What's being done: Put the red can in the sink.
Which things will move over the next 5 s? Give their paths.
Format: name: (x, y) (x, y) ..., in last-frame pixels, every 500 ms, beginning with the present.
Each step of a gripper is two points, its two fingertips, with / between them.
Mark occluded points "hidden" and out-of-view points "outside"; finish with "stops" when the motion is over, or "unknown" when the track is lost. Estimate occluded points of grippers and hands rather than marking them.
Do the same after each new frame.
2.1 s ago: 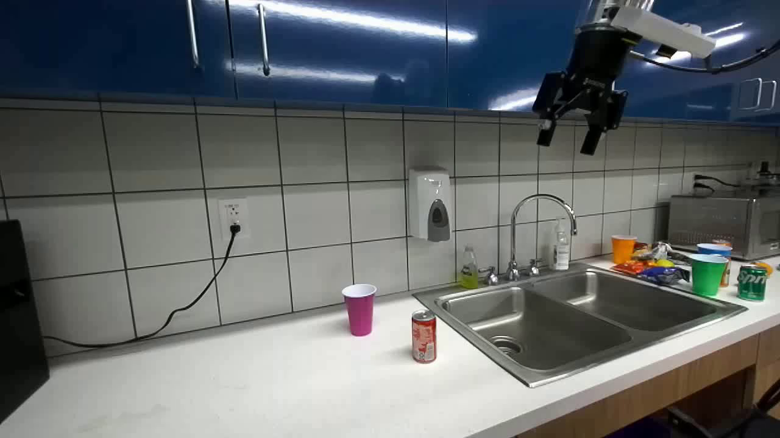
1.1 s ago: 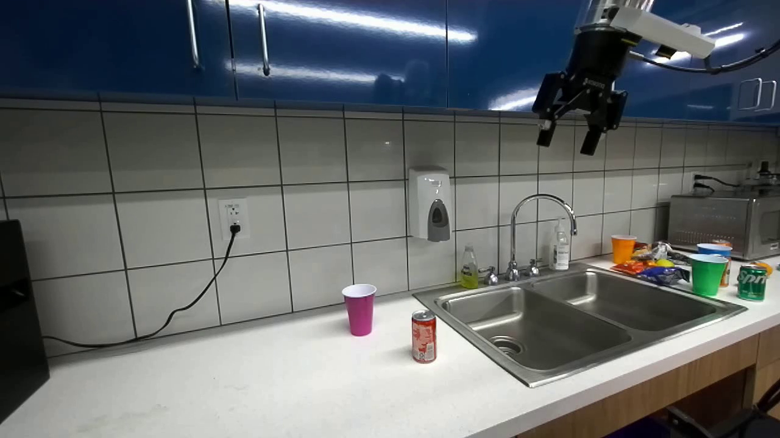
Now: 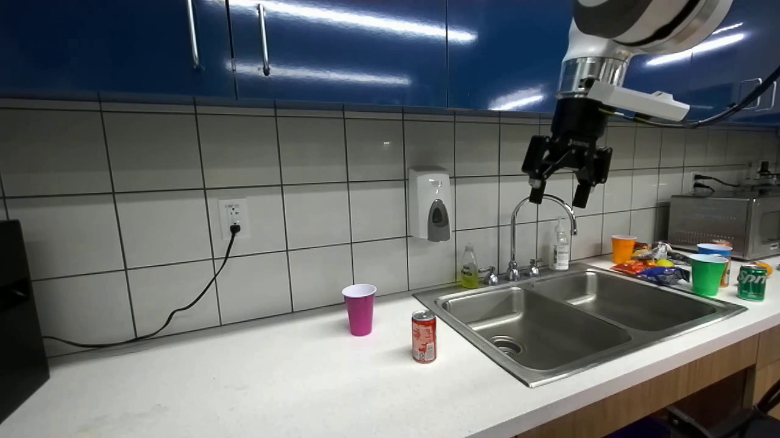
gripper: (576, 205)/(538, 203) (560, 231)/(523, 231) (535, 256)/(500, 256) (526, 276)/(493, 278) (515, 282)/(484, 286) (490, 281)/(461, 286) (471, 287)/(444, 293) (468, 294)/(440, 301) (461, 295)/(434, 302) (452, 295)/(426, 302) (443, 299)/(417, 307)

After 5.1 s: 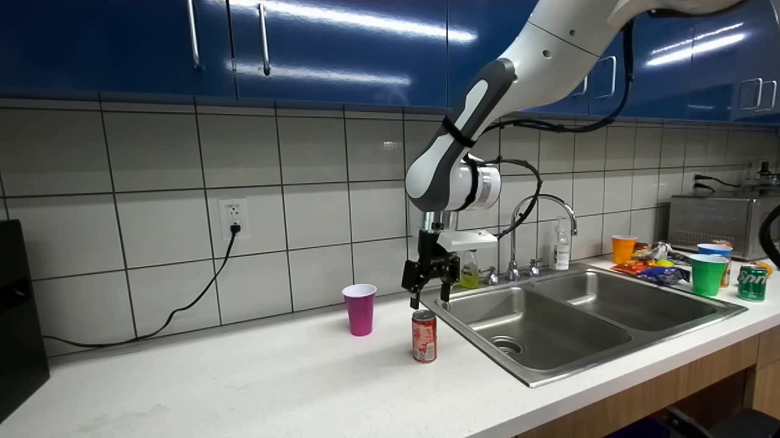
gripper: (443, 300)/(416, 308) (440, 307)/(414, 316) (441, 311)/(416, 321) (444, 315)/(419, 326) (445, 318)/(420, 329) (444, 320)/(420, 331) (442, 320)/(418, 332) (439, 321)/(416, 333) stops

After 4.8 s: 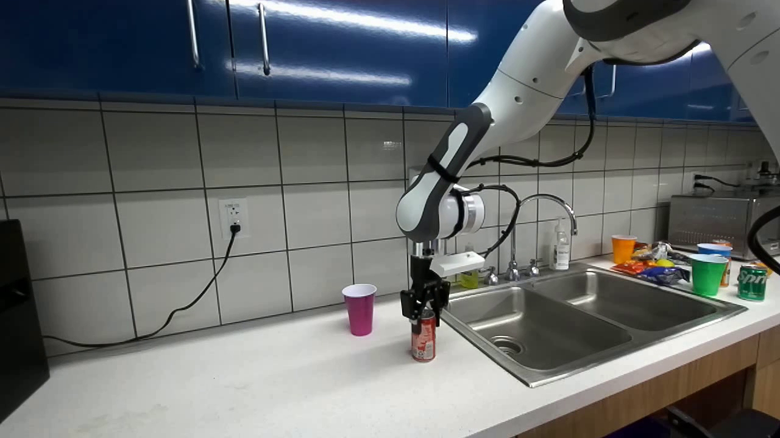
red soda can: (423, 336) (422, 327) (421, 319) (418, 312) (417, 303) (420, 297) (424, 296) (431, 289) (440, 283) (447, 285) (462, 290)
gripper: (434, 325)/(418, 333) (434, 319)/(419, 327) (431, 310)/(415, 318) (428, 303)/(413, 310) (427, 294)/(412, 302) (430, 289)/(414, 296) (435, 288)/(419, 295) (443, 280)/(425, 286) (452, 276)/(433, 281) (459, 276)/(440, 281) (474, 281)/(455, 285)

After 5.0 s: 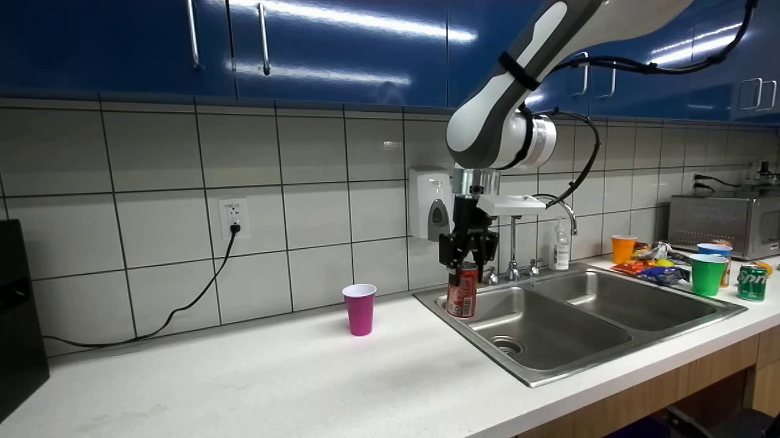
red soda can: (462, 290) (485, 294) (507, 298) (528, 302) (546, 308) (555, 314) (553, 318) (553, 323) (552, 328) (549, 334) (545, 339)
gripper: (474, 281)/(455, 285) (498, 284)/(478, 289) (519, 290)/(499, 294) (541, 293)/(520, 297) (561, 298)/(540, 303) (569, 306)/(548, 311) (566, 309)/(546, 314) (565, 316)/(545, 321) (564, 320)/(544, 326) (561, 326)/(542, 332) (555, 331)/(536, 337)

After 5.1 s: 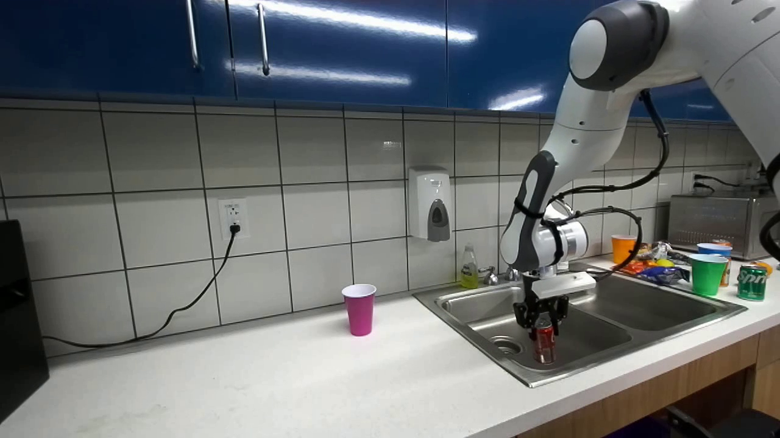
gripper: (554, 333)/(534, 339) (550, 342)/(530, 348) (550, 350)/(530, 355) (550, 350)/(530, 356) (557, 348)/(527, 356) (555, 342)/(525, 350) (556, 325)/(526, 331) (554, 312)/(523, 318) (550, 299)/(518, 304) (551, 294)/(518, 299) (555, 292)/(521, 297)

